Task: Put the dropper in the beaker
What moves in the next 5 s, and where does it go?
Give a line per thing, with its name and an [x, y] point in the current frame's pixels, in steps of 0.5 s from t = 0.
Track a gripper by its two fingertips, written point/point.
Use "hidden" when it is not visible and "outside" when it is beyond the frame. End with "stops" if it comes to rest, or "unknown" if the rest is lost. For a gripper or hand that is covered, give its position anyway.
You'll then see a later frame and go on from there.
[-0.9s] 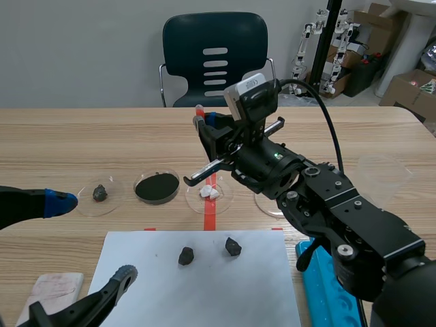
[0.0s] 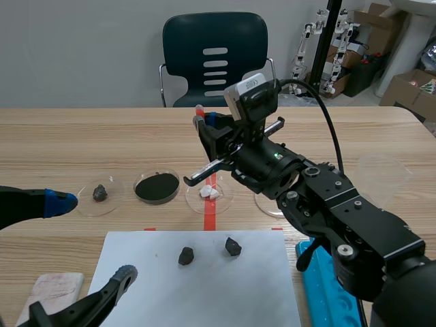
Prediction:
clear plastic dropper with red band: [204, 139] [208, 131] [212, 122] [216, 114] [245, 106] [278, 117] [311, 128] [352, 137] [393, 145] [434, 154] [411, 152]
robot's right gripper: [200, 119]/[202, 119] [200, 119]/[202, 119] [201, 119]/[202, 119] [213, 92]/[215, 91] [244, 84]/[246, 83] [280, 96]/[282, 95] [313, 104]/[315, 103] [356, 111]/[358, 110] [432, 87]/[434, 86] outside outside

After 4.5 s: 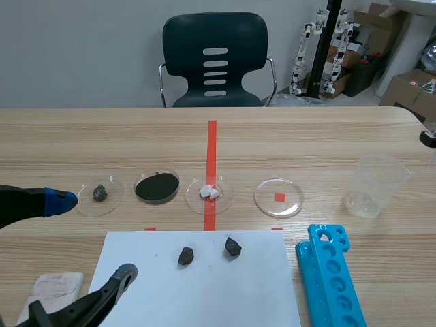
clear plastic dropper with red band: [434, 154] [411, 152] [387, 149] [368, 149] [364, 157] [358, 172] stops
robot's right gripper: outside outside [394, 103]/[396, 103] [375, 129]/[376, 129] [347, 133]/[380, 128] [337, 140]/[387, 133] stops

